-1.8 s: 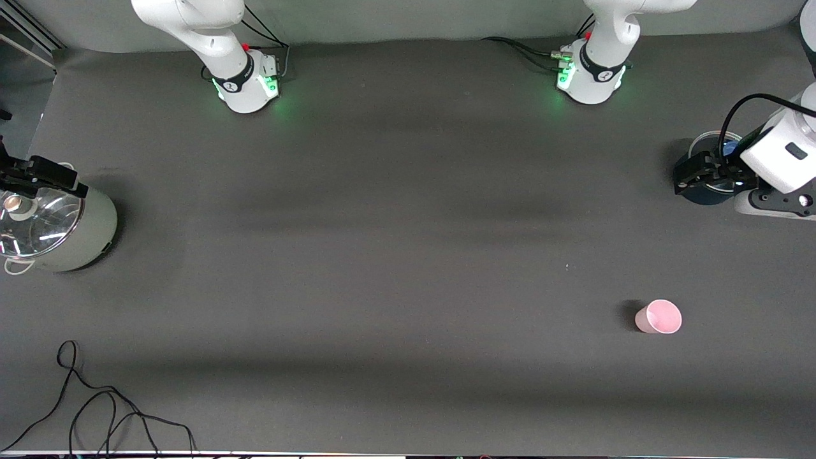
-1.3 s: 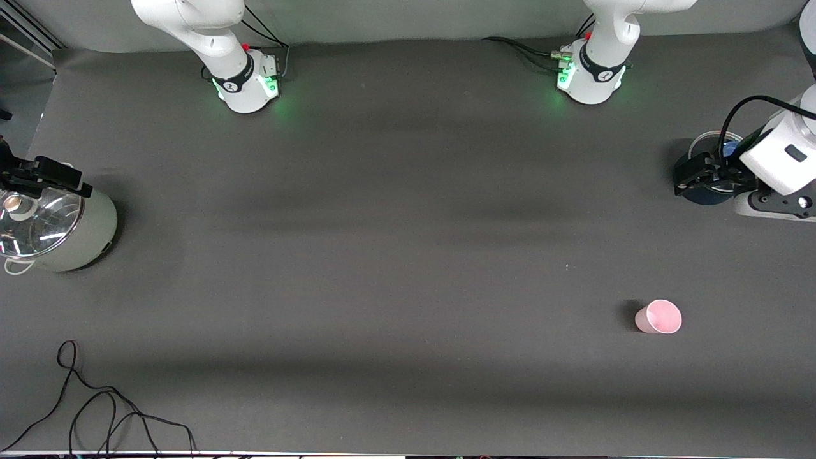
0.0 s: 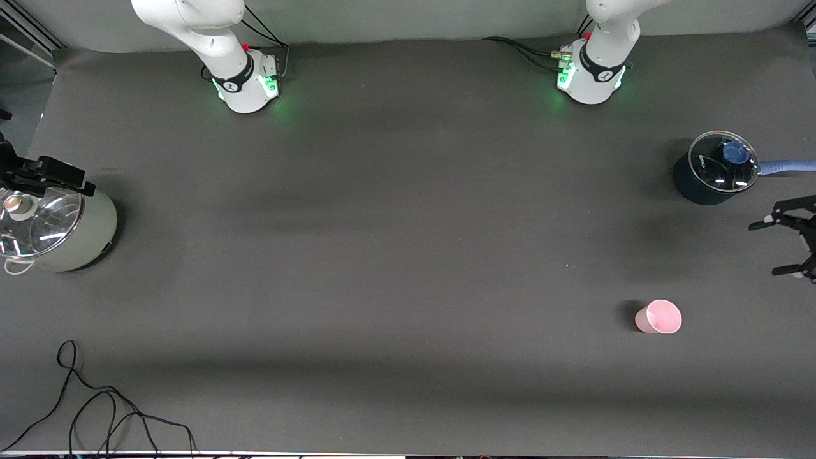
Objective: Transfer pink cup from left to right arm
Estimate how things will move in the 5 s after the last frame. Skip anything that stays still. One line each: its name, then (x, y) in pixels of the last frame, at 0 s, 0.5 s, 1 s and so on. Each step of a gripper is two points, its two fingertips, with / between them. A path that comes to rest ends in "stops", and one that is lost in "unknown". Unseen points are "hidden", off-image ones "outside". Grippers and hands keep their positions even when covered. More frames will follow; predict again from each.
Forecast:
pink cup: (659, 316) (659, 316) (659, 316) (659, 316) (659, 316) (659, 316) (659, 316) (659, 316) (656, 318) (648, 326) (640, 334)
robot's left gripper: (751, 229)/(774, 271) (715, 262)/(729, 301) (687, 279)/(702, 315) (668, 286)/(685, 321) (658, 290)/(676, 323) (652, 293)/(670, 325) (647, 298)/(666, 331) (641, 305)/(661, 338) (640, 312)/(655, 335) (645, 317)/(659, 341) (651, 328)/(665, 356)

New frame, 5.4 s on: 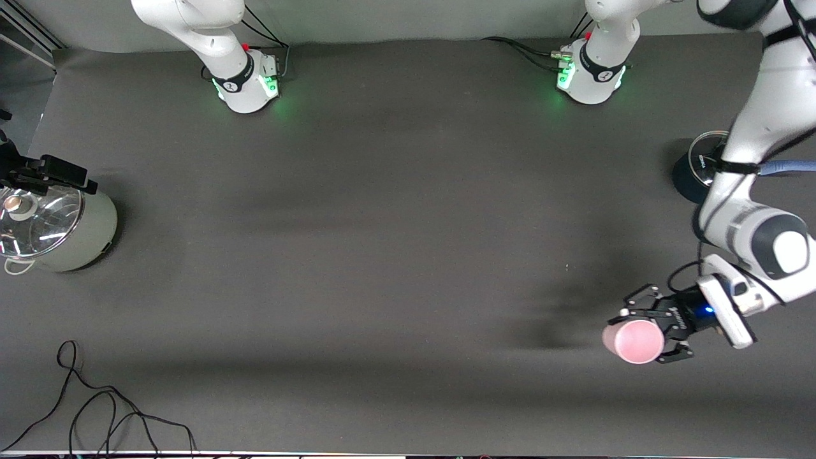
pink cup: (634, 340) (526, 307) (446, 266) (392, 227) (385, 218) (390, 222) (395, 227) stops
robot's left gripper: (611, 328)/(627, 358) (508, 300)/(526, 331) (415, 250)/(432, 280) (383, 220)/(400, 250) (376, 211)/(393, 241) (380, 215)/(398, 244) (385, 219)/(404, 249) (387, 221)/(406, 250) stops
robot's right gripper: (48, 190)/(94, 189) (48, 190)/(94, 189) (48, 190)/(94, 189) (56, 188)/(100, 188) (140, 177)/(178, 189) (253, 187)/(282, 218) (338, 191)/(369, 220) (369, 199)/(400, 227) (380, 210)/(398, 227) (388, 219)/(391, 222) (386, 220)/(389, 223)

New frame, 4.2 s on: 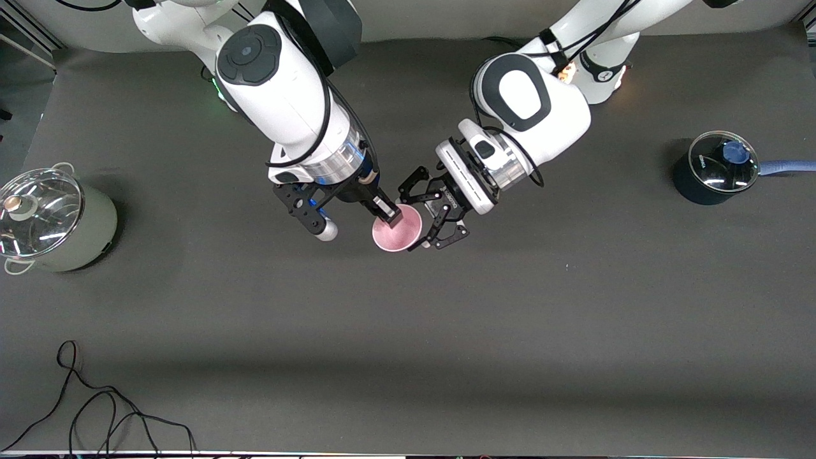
pink cup: (396, 228) (395, 228) (388, 229) (364, 236) (266, 241) (219, 248) (205, 256) (205, 260) (213, 261) stops
robot's left gripper: (387, 220)/(406, 250) (388, 221)/(407, 250) (388, 216)/(413, 253) (409, 231)/(440, 271) (507, 271)/(538, 313) (603, 250)/(621, 294) (678, 216)/(685, 260) (703, 195)/(732, 231) (697, 187)/(743, 214) (700, 198)/(754, 205) (699, 200)/(755, 205)
robot's right gripper: (386, 217)/(393, 223) (388, 219)/(391, 222) (381, 223)/(385, 226) (354, 229)/(357, 231) (262, 241)/(267, 242) (171, 239)/(175, 239) (183, 258)/(187, 258) (197, 261)/(200, 262) (196, 261)/(209, 262) (182, 257)/(207, 259) (127, 212)/(163, 211)

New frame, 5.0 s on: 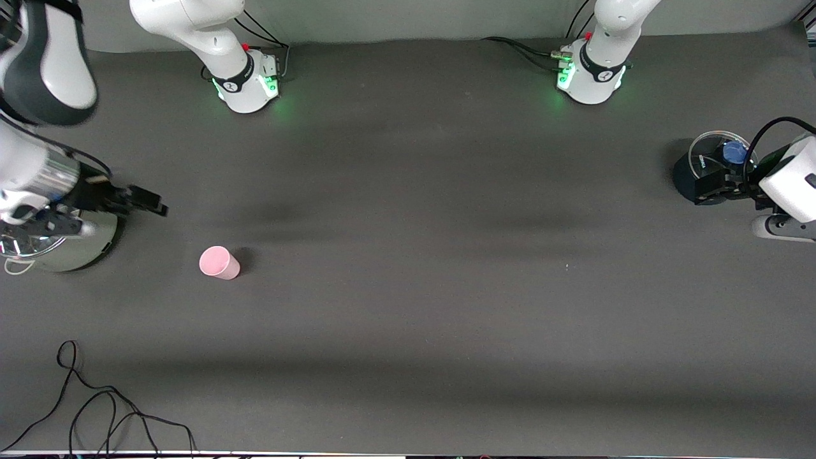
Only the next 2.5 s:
robot's left gripper: (699, 200)/(755, 205) (697, 202)/(754, 204) (690, 194)/(747, 195) (685, 181)/(741, 185) stops
robot's right gripper: (128, 212)/(163, 211) (58, 158)/(102, 155) (65, 168)/(109, 166) (61, 167)/(105, 166) (55, 189)/(106, 188) (58, 195)/(109, 193)

